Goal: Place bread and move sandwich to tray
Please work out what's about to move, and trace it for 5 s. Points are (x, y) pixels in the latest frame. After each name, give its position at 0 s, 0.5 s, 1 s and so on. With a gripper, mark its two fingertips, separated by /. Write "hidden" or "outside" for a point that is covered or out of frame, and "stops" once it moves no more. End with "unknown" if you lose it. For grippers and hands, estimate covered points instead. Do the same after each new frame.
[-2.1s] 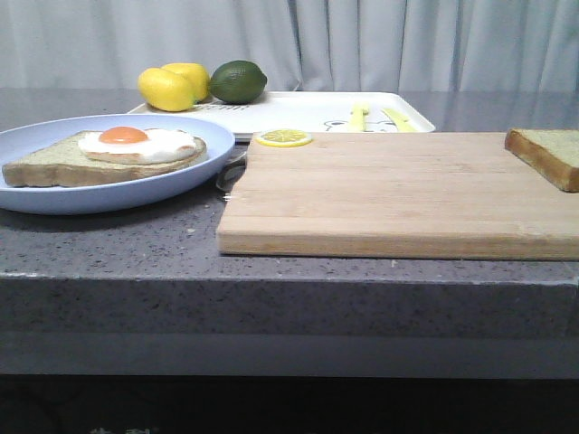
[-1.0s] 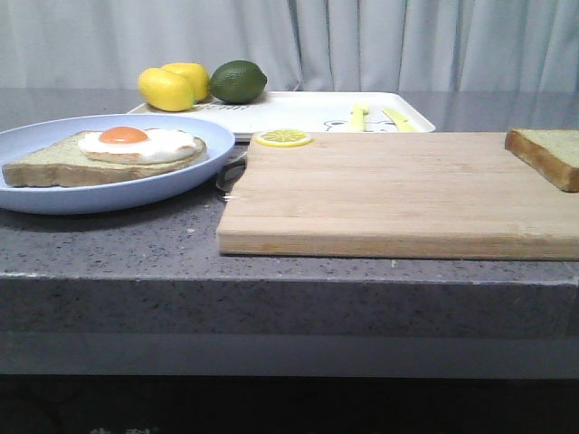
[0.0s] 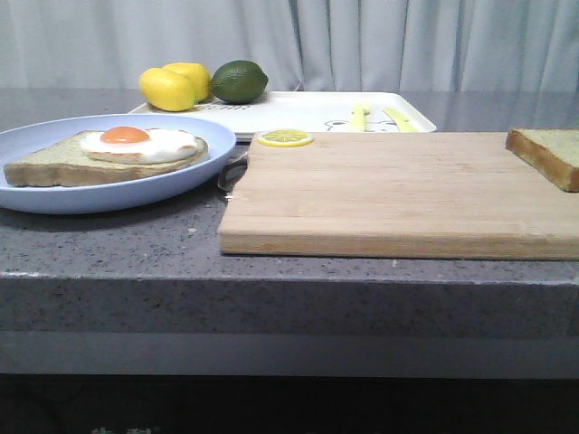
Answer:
plain bread slice: (568, 158) (568, 158) (568, 158) (568, 156) (566, 146) (565, 136) (476, 57) (227, 27) (129, 123) (110, 135) (110, 137)
robot's right gripper: outside outside outside outside outside outside outside outside (209, 105)/(215, 115) (200, 87)/(219, 121) outside

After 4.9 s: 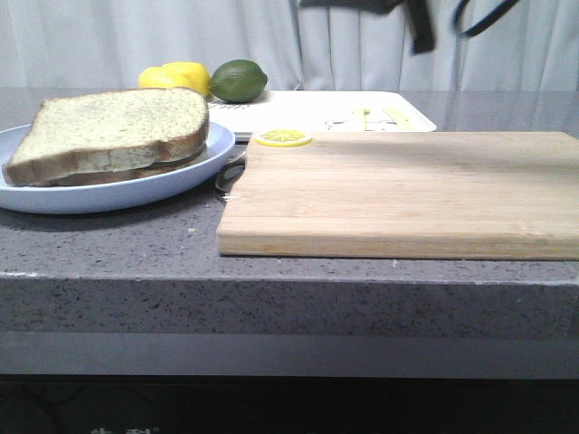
plain bread slice: (110, 137) (110, 137) (110, 137) (110, 137) (110, 137) (110, 137) (110, 137) (113, 113) (134, 42) (232, 35) (253, 69)
light blue plate: (100, 165) (100, 165) (100, 165) (100, 165) (100, 165) (100, 165) (100, 165) (104, 144) (128, 77) (219, 64) (240, 92)
bread slice with egg topping: (106, 161) (106, 161) (106, 161) (106, 161) (106, 161) (106, 161) (106, 161) (110, 139) (132, 71) (229, 59) (250, 90)
robot's left gripper: outside outside outside outside outside outside outside/(12, 177) outside (31, 56)/(34, 54) (161, 67)/(163, 65) (185, 98)/(187, 97)
robot's right gripper: outside/(316, 2) outside outside outside outside stops

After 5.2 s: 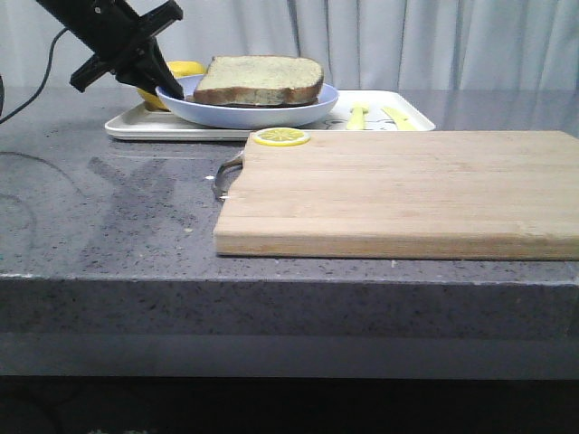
robot's left gripper: (192, 104)/(194, 102) (194, 103)/(206, 94) (198, 67)/(212, 54) outside outside outside outside outside outside outside outside

